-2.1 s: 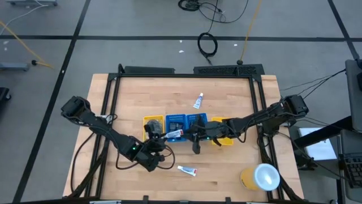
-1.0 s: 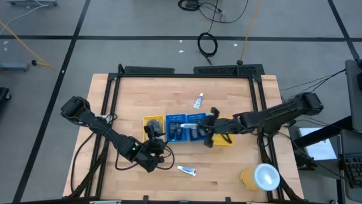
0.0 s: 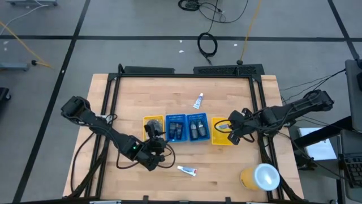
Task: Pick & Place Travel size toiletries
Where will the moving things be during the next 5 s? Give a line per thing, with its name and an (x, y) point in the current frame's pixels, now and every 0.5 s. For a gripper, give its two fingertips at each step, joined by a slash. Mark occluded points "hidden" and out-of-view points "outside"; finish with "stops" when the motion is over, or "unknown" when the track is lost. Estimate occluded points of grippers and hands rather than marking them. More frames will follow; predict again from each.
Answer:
white toothpaste tube: (226, 126) (226, 137) (223, 141) stops
white toothpaste tube: (188, 171) (188, 171) (188, 171) (188, 171) (188, 171) (189, 171) (189, 170) (189, 169) (189, 168) (192, 159) (194, 138)
robot's left gripper: (167, 132)/(169, 139) (167, 132)/(169, 139) (172, 141)/(173, 149) (178, 159)/(177, 167) (180, 164)/(177, 172) (179, 165)/(178, 169) (180, 165)/(179, 169) (181, 164)/(180, 169) (181, 166)/(181, 167) (184, 162)/(184, 163) (185, 139)/(185, 140)
robot's right gripper: (229, 127)/(229, 127) (228, 126)/(229, 124) (224, 127)/(226, 124) (220, 129)/(221, 124) (218, 129)/(220, 125) (218, 129)/(220, 124) (218, 129)/(220, 124) (218, 129)/(220, 124) (218, 129)/(220, 124) (217, 129)/(218, 125) (212, 129)/(213, 125)

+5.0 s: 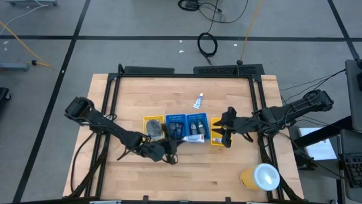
white toothpaste tube: (194, 138) (193, 130) (193, 126) (193, 125) (193, 124) (199, 122) (214, 119) (224, 121) (222, 126) (220, 130) (219, 130)
robot's left gripper: (185, 139)/(185, 140) (184, 130)/(185, 131) (184, 126)/(184, 126) (183, 125)/(184, 126) (183, 124)/(184, 125) (183, 122)/(184, 125) stops
robot's right gripper: (212, 129)/(213, 125) (207, 126)/(208, 122) (202, 127)/(203, 123) (202, 127)/(203, 123) (199, 125)/(199, 125) (202, 124)/(202, 124) (218, 120)/(218, 120) (228, 123)/(228, 123) (227, 125)/(227, 124) (223, 127)/(225, 124) (213, 113)/(215, 111)

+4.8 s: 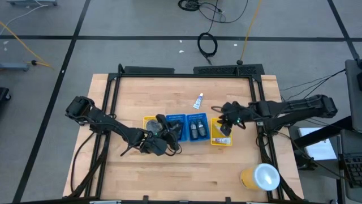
white toothpaste tube: (199, 101) (199, 101) (199, 101) (199, 101) (199, 101) (199, 101) (197, 102) (196, 103) (195, 104) (193, 105) (191, 104)
robot's right gripper: (217, 121)/(219, 118) (208, 104)/(210, 102) (200, 101)/(201, 98) (204, 92)/(205, 88) (204, 93)/(204, 91) (202, 93)/(200, 90) (202, 96)/(201, 91) (202, 97)/(200, 93) (199, 98)/(197, 94) (198, 101)/(195, 97) (198, 102)/(198, 101)

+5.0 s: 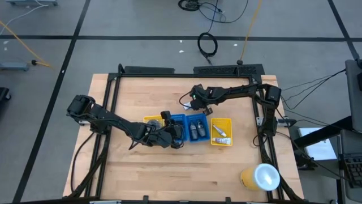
white toothpaste tube: (191, 104) (194, 100) (206, 110) (214, 119) (217, 126) (219, 132) stops
robot's left gripper: (183, 121)/(185, 125) (183, 120)/(184, 125) (183, 120)/(184, 125) (183, 120)/(184, 125) (183, 120)/(184, 125) (183, 120)/(184, 125) (178, 119)/(179, 123) (161, 116)/(163, 121) (149, 114)/(151, 118) (144, 112)/(145, 116) (141, 113)/(142, 117)
robot's right gripper: (198, 102)/(198, 101) (201, 98)/(201, 97) (213, 103)/(213, 102) (226, 123)/(226, 122) (229, 131)/(229, 129) (230, 132)/(230, 127) (226, 128)/(228, 123) (217, 129)/(218, 124) (224, 120)/(226, 115) (227, 123)/(228, 118) (231, 124)/(231, 119)

